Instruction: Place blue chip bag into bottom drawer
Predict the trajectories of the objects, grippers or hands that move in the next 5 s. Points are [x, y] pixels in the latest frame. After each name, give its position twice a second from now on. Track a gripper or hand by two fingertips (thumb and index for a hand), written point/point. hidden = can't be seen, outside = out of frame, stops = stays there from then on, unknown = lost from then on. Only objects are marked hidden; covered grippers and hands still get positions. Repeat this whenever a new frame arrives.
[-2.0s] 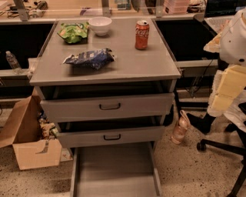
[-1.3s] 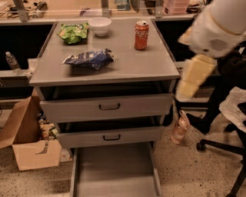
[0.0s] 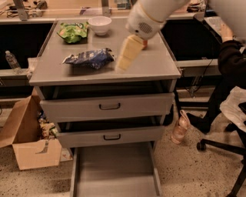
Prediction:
blue chip bag: [91, 59] [91, 59] [91, 59] [91, 59] [91, 59] [91, 59] [92, 58] [96, 59] [103, 58] [114, 64] [117, 67]
robot gripper: [119, 71]/[127, 27] [96, 62]/[106, 23] [86, 61]/[96, 22] [84, 64]/[92, 23] [85, 68]/[93, 33] [87, 68]/[93, 43] [91, 64]/[95, 53] [96, 61]/[99, 53] [105, 56]/[107, 51] [116, 62]/[120, 57] [118, 65]/[122, 59]

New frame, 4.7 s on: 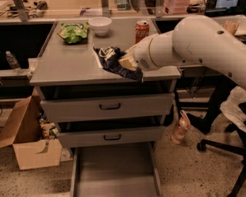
blue chip bag: [117, 63] [117, 68] [121, 90] [128, 108] [126, 126] [120, 145] [119, 157] [119, 164] [119, 168] [121, 170] [126, 173]
robot gripper: [119, 62]/[122, 57] [118, 66]/[121, 61] [124, 88]/[127, 80] [130, 106]/[132, 98] [128, 125]/[131, 117] [123, 144]/[125, 137] [121, 156]/[124, 149] [121, 163]/[124, 157] [121, 167]/[123, 161] [123, 170]/[126, 165] [127, 172]/[129, 167]

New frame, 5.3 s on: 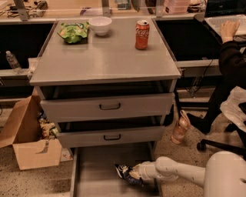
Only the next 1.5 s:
blue chip bag: [128, 174] [128, 174] [127, 178] [126, 184]
robot gripper: [130, 173]/[132, 168] [130, 173]/[132, 168] [128, 177]/[134, 166] [126, 183]/[136, 162]
human hand: [236, 28]/[239, 22] [234, 25]/[227, 19] [233, 25]/[224, 20] [234, 26]/[224, 21]

